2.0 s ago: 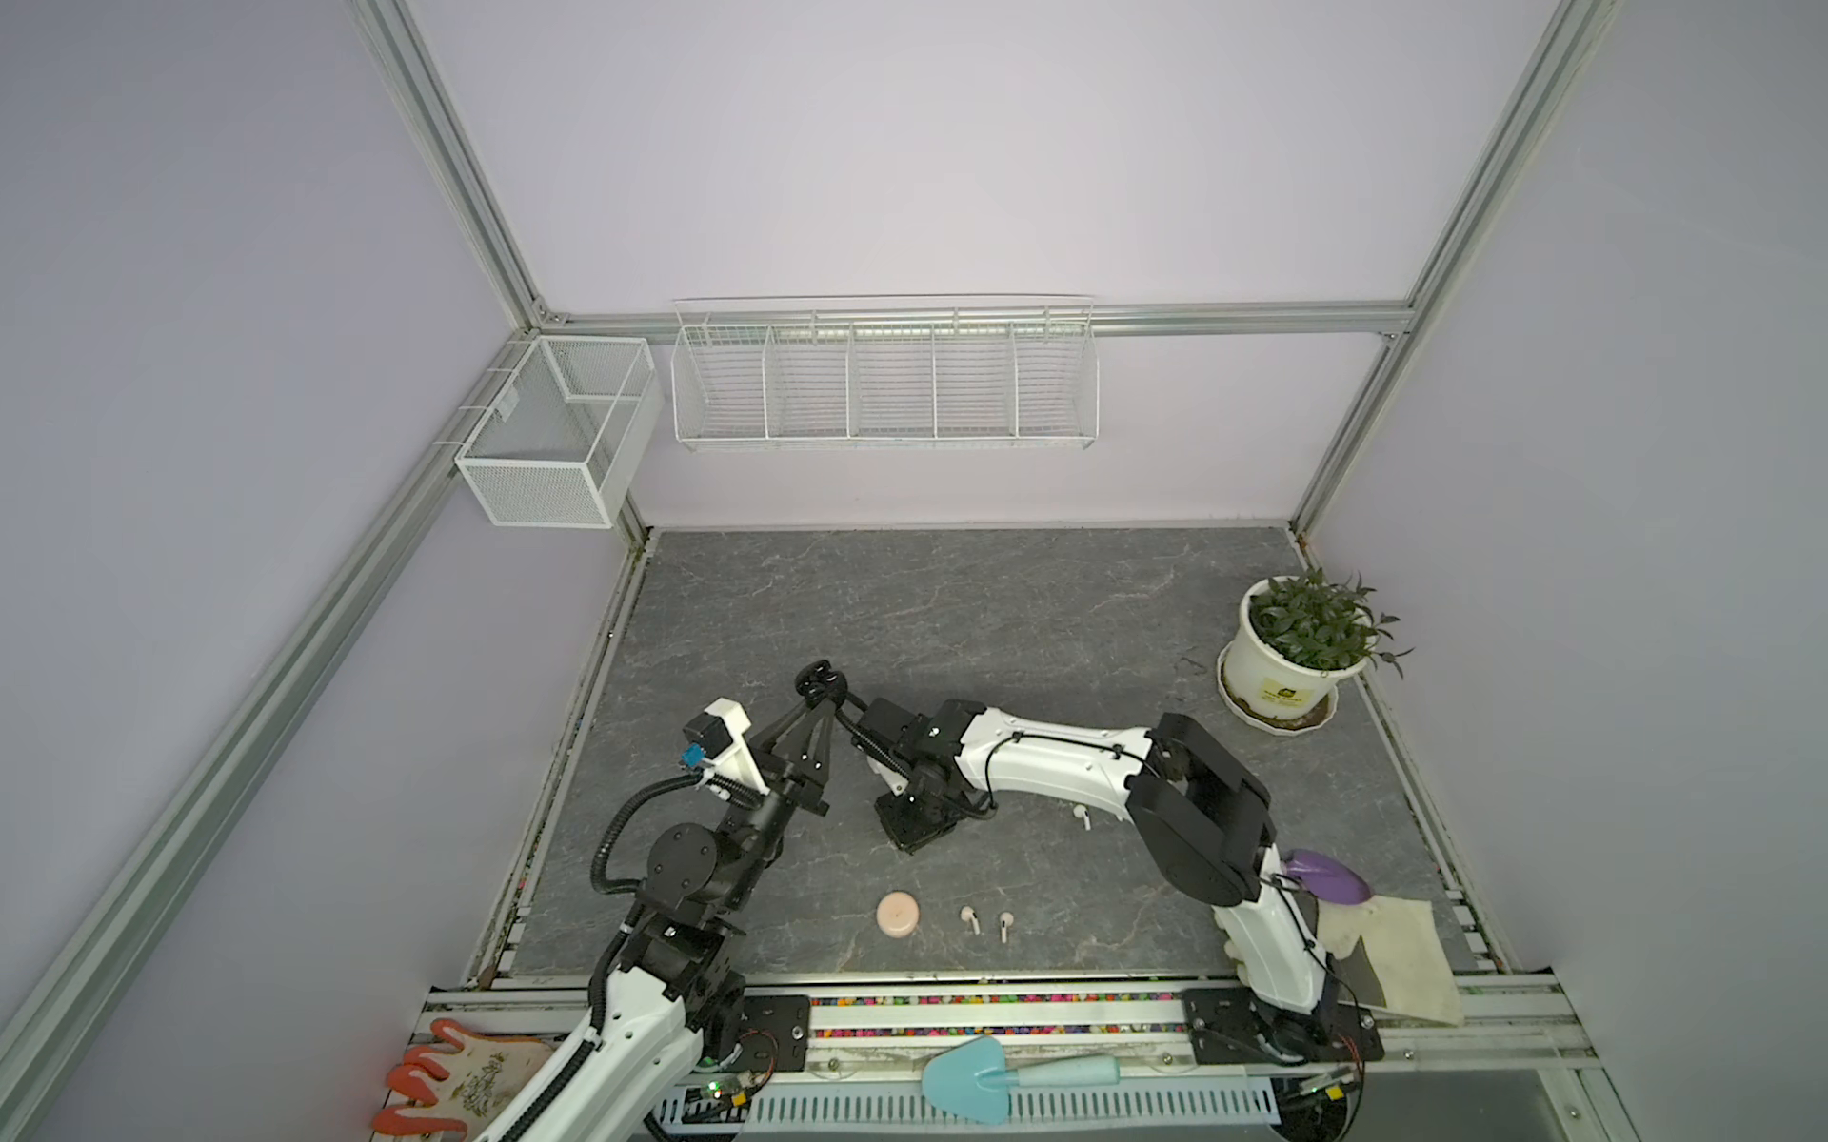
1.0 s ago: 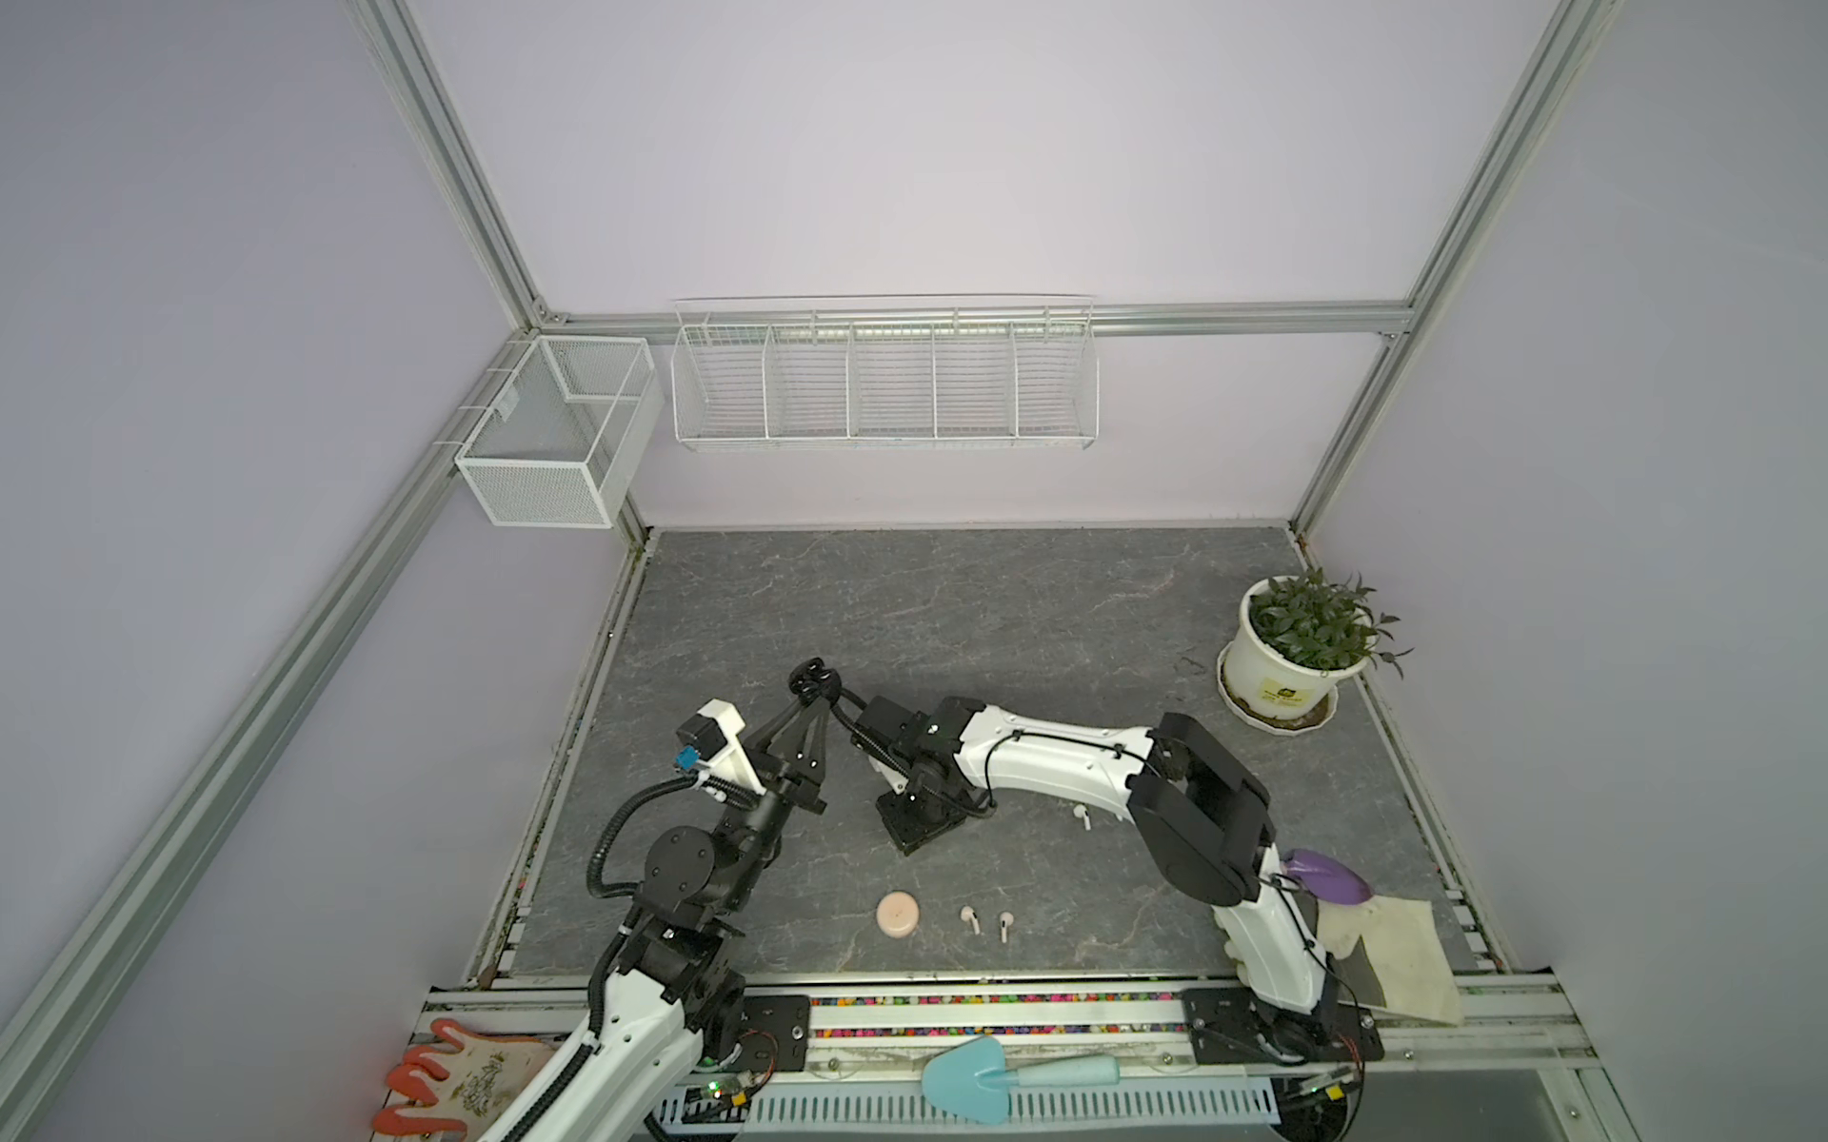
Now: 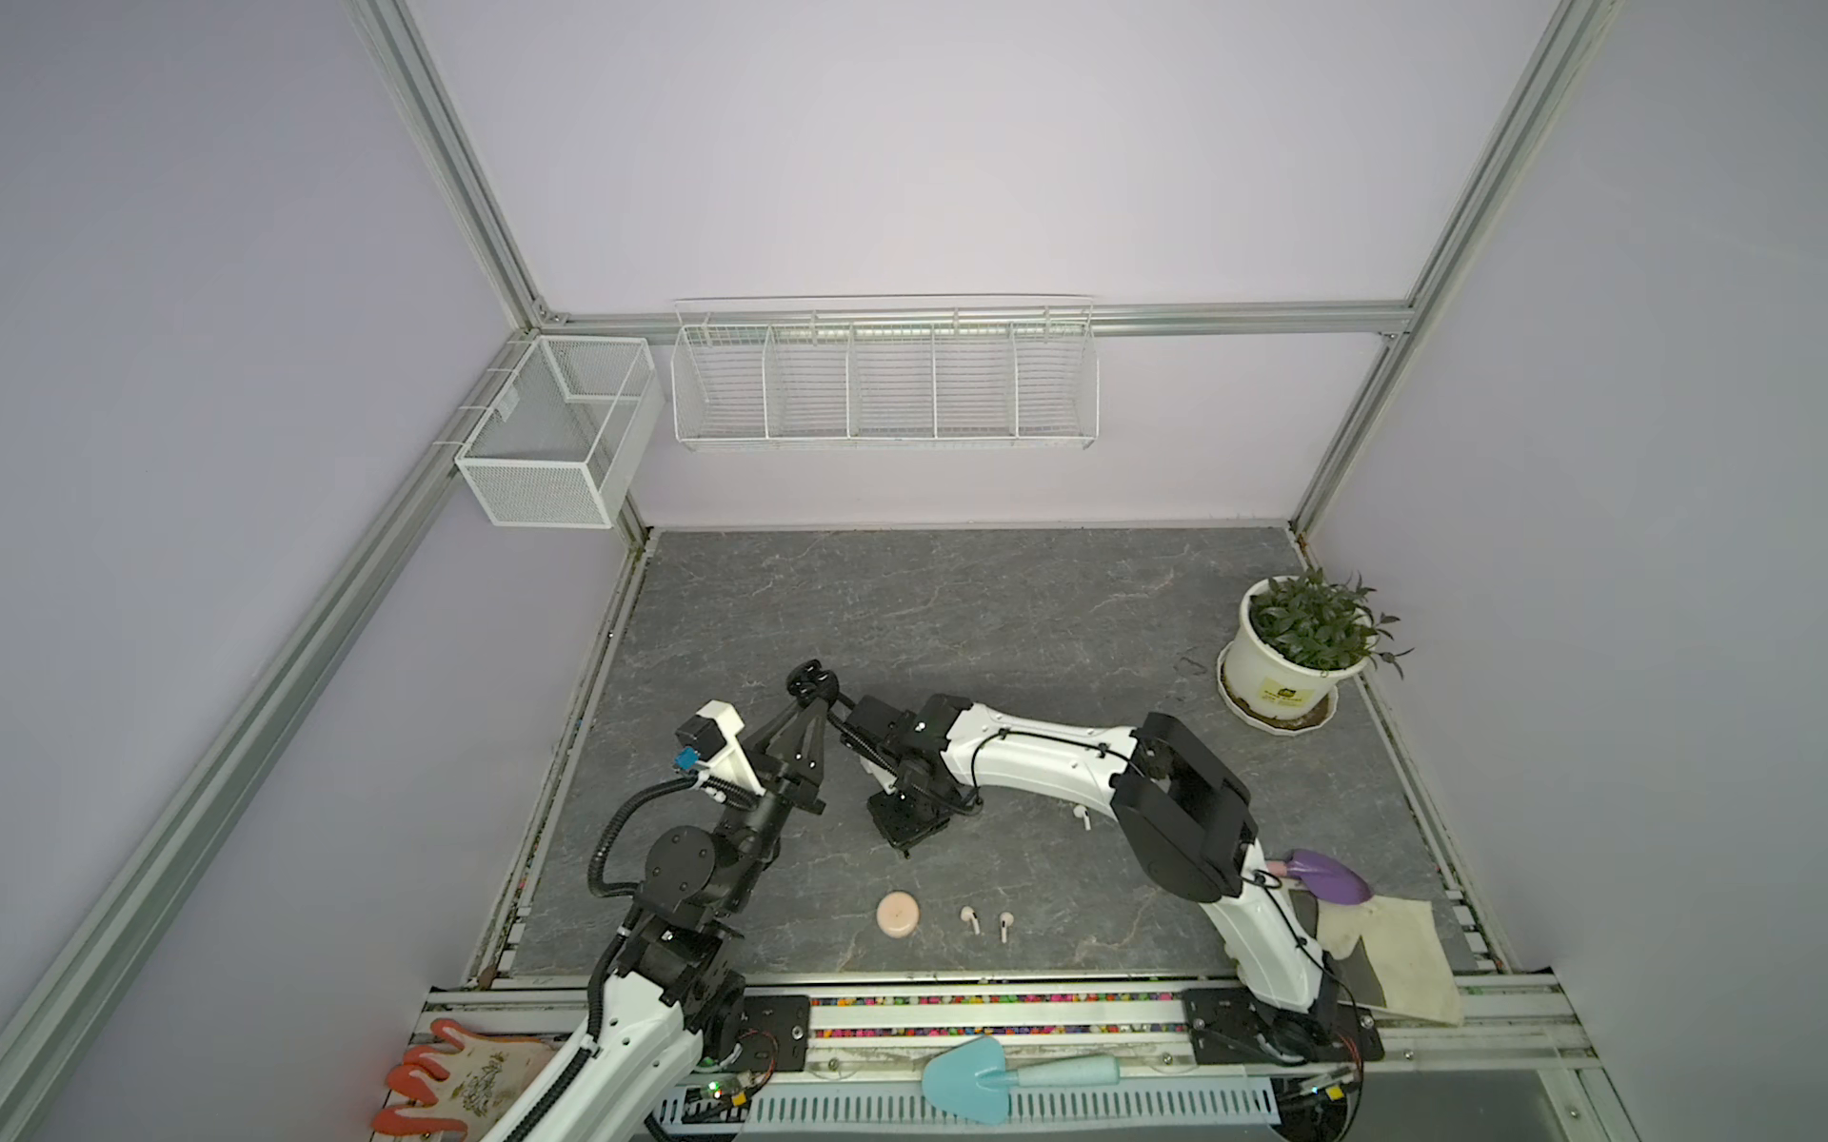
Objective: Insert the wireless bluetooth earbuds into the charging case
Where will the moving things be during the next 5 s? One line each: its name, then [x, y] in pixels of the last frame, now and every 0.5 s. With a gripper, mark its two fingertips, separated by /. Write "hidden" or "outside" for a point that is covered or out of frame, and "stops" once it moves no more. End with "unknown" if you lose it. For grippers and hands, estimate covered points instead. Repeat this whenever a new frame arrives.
black charging case: [811, 682] [811, 684] [817, 685] [851, 677] [894, 676] [918, 686] stops
black earbud: [905, 848] [920, 838] [935, 820] [966, 733] [977, 666] [951, 661] [927, 669] [918, 676] [914, 679] hidden hidden
left gripper: [800, 697]/[826, 702] [800, 697]/[826, 702] [804, 699]/[829, 704] [835, 690]/[859, 699] [877, 686]/[898, 699] [902, 695]/[921, 709] stops
right gripper: [900, 845]/[908, 851] [914, 833]/[923, 839] [930, 814]/[938, 820] [960, 724]/[967, 731] [973, 653]/[977, 663] [948, 648]/[951, 658] [925, 658]/[928, 667] [917, 667]/[920, 676] [921, 667]/[921, 679] [937, 657]/[933, 679] [953, 646]/[944, 679]

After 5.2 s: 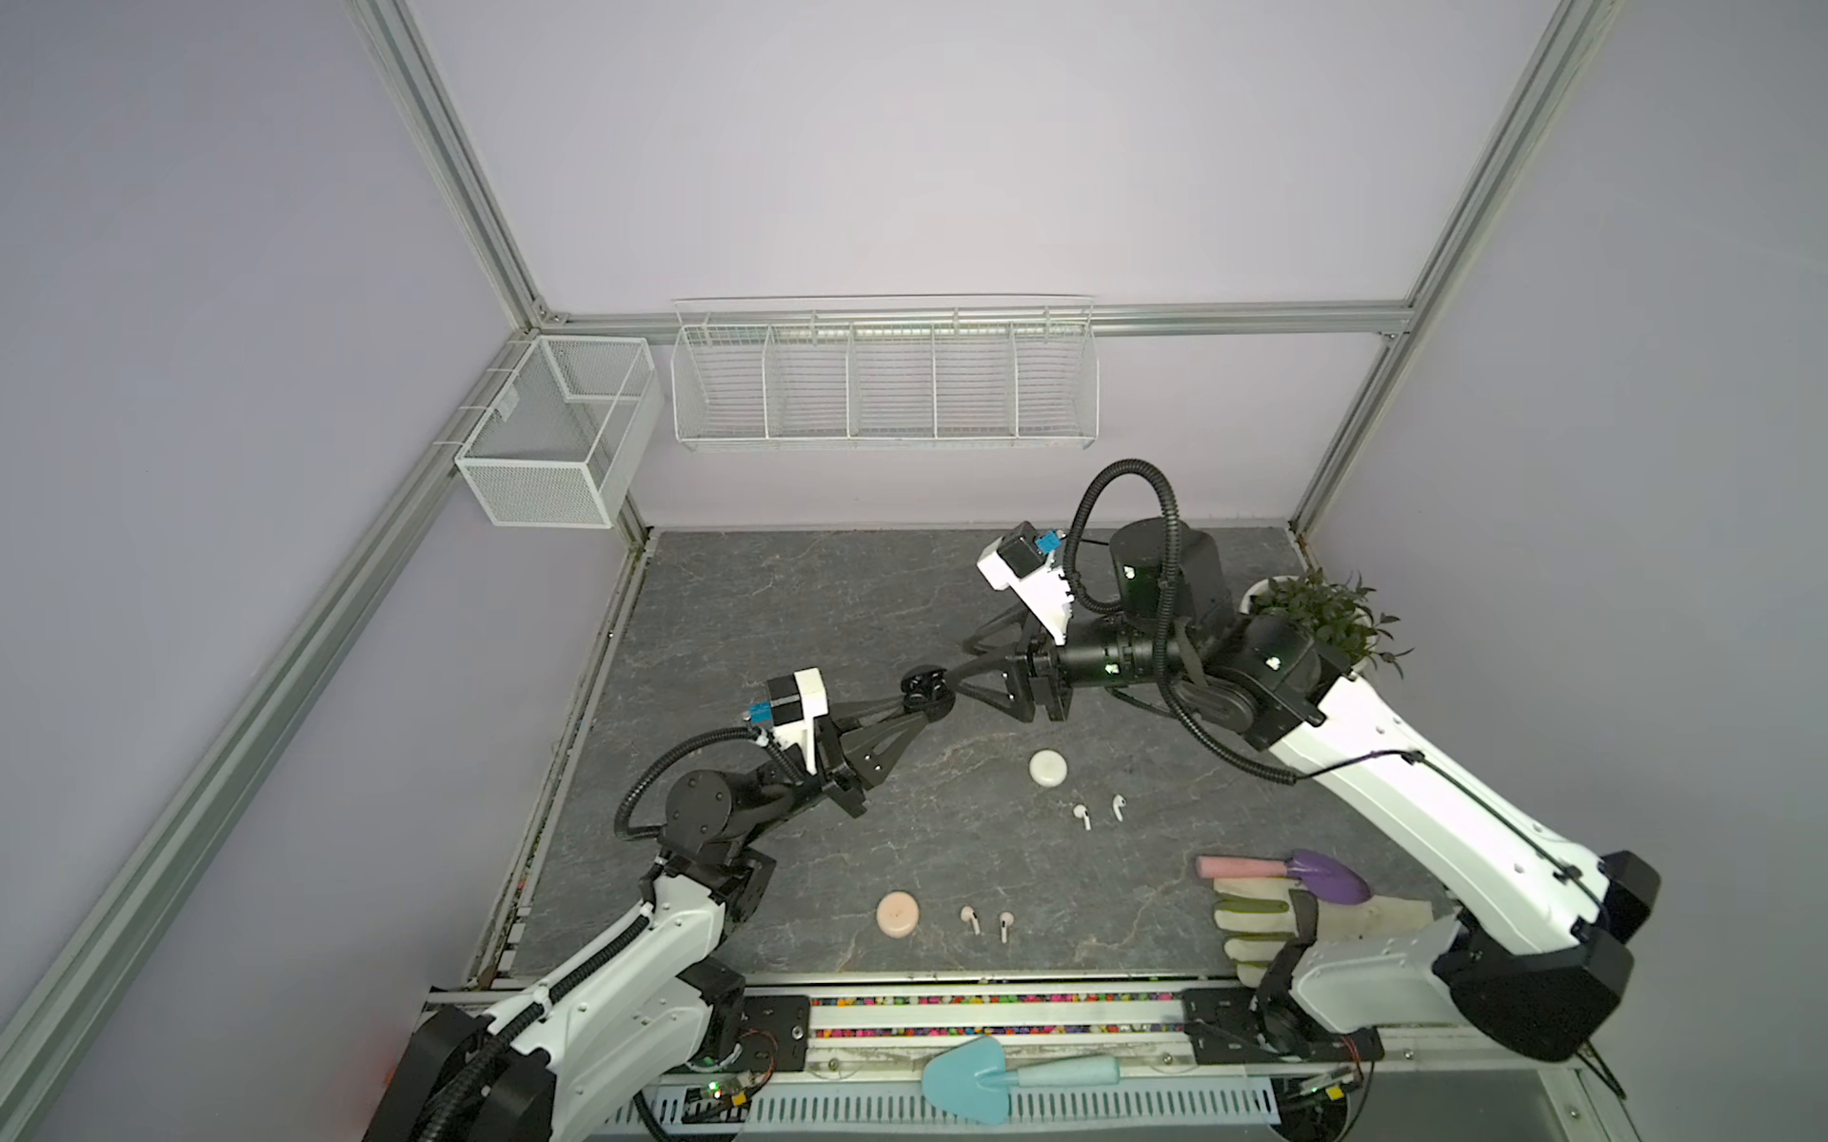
black charging case: [928, 691] [954, 714] [960, 719] [956, 716] [954, 714] [954, 714] [954, 714] [954, 714] [959, 721] [947, 698] [927, 677]
left gripper: [914, 699]/[931, 714] [943, 717]/[957, 737] [948, 722]/[963, 742] [945, 722]/[960, 739] [945, 719]/[960, 739] [945, 719]/[960, 739] [945, 718]/[960, 738] [945, 717]/[960, 737] [949, 718]/[961, 740] [937, 694]/[948, 714] [919, 671]/[928, 690]
right gripper: [960, 642]/[948, 679] [980, 662]/[971, 691] [988, 674]/[977, 711] [983, 683]/[969, 719] [977, 685]/[965, 717] [971, 694]/[963, 722] [973, 680]/[966, 714] [962, 685]/[961, 713] [959, 701]/[962, 718] [981, 704]/[1005, 729] [1001, 705]/[1045, 739]

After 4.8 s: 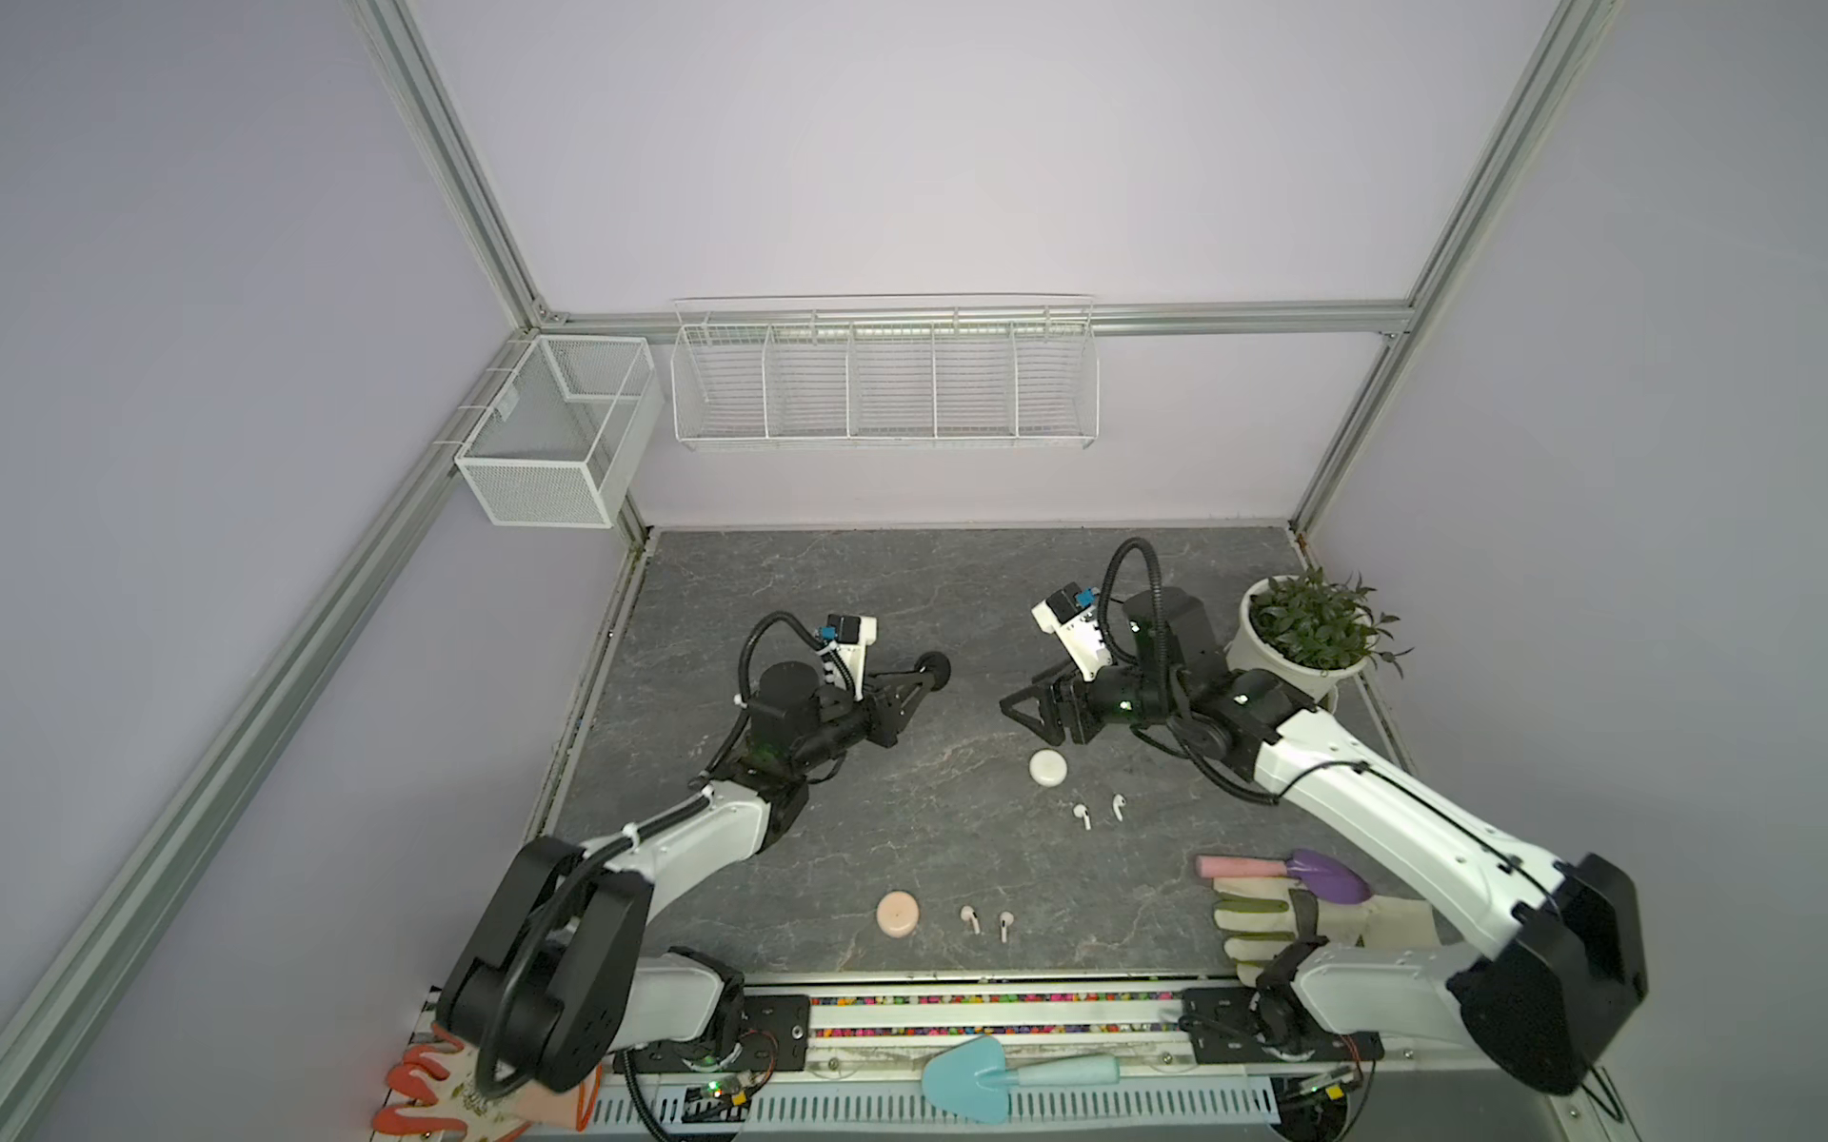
black charging case: [931, 671] [920, 685] [913, 692] [904, 696] [903, 697] [903, 697] [903, 697] [903, 697] [903, 697] hidden hidden
left gripper: [923, 668]/[934, 685] [914, 677]/[920, 697] [907, 681]/[913, 701] [899, 685]/[907, 707] [885, 692]/[899, 717] [887, 694]/[904, 722] [892, 697]/[909, 726] [894, 699]/[911, 728] [905, 697]/[923, 723] [934, 689]/[952, 711] [963, 682]/[982, 699]
right gripper: [1000, 702]/[1045, 739] [1002, 708]/[1045, 739] [1002, 713]/[1048, 742] [1032, 727]/[1064, 754] [1044, 745]/[1061, 768] [1032, 762]/[1067, 766] [1027, 770]/[1070, 768] [1025, 774]/[1070, 771] [1018, 757]/[1058, 758] [1001, 717]/[1031, 725] [984, 676]/[1005, 693]

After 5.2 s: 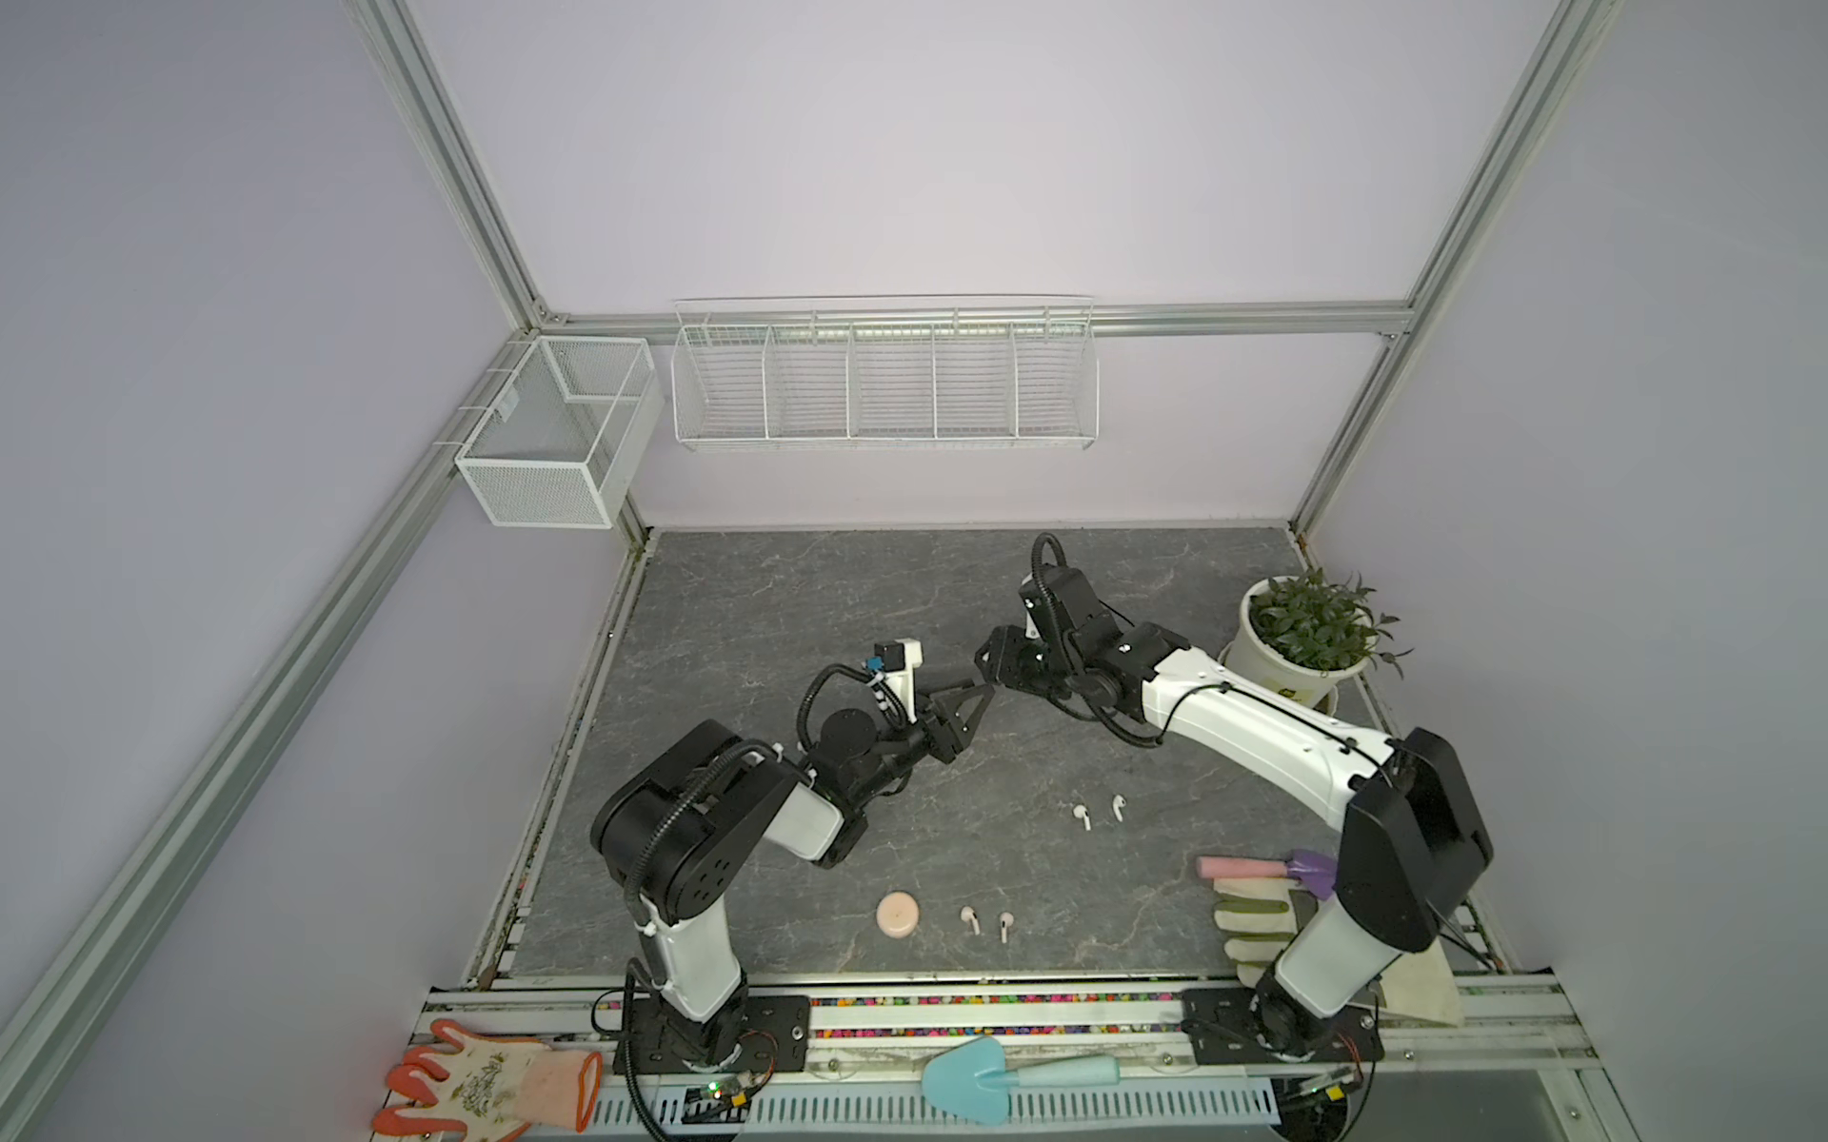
right gripper: [977, 660]/[994, 679] [971, 650]/[988, 672] [965, 646]/[984, 673] [998, 651]/[995, 689] [1035, 660]/[1008, 703] [1029, 669]/[1008, 698] [1028, 662]/[1008, 685] [1034, 644]/[1013, 664] [1048, 618]/[1026, 641] [1010, 640]/[1005, 664] [1002, 660]/[1000, 671]

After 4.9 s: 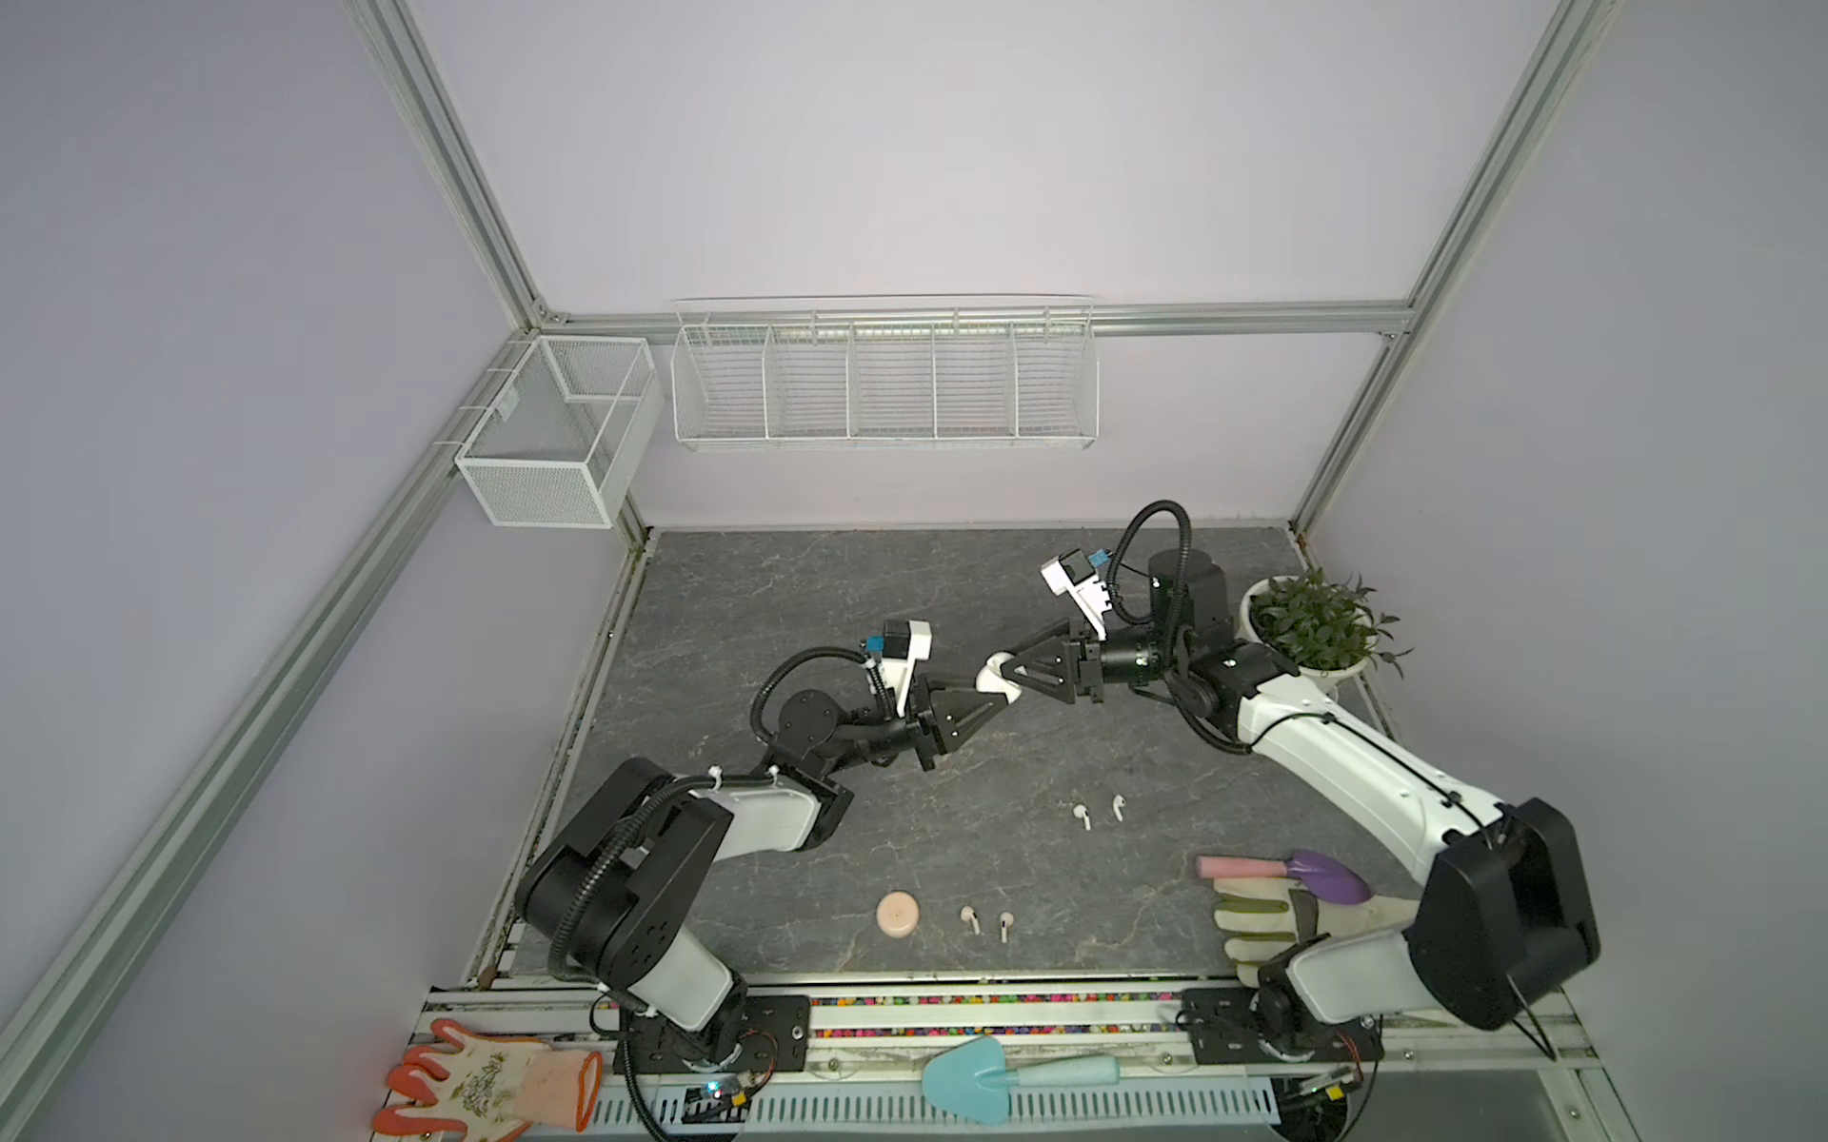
right gripper: [1002, 660]/[1000, 671] [1003, 662]/[1000, 671] [1005, 660]/[1002, 671] [1009, 657]/[1007, 669] [1021, 661]/[1018, 670] [1020, 675]/[1017, 683] [1017, 679]/[1014, 688] [1034, 711]/[1037, 723] [1053, 748]/[1063, 764] [1071, 784]/[1088, 804] [1069, 813]/[1088, 825]

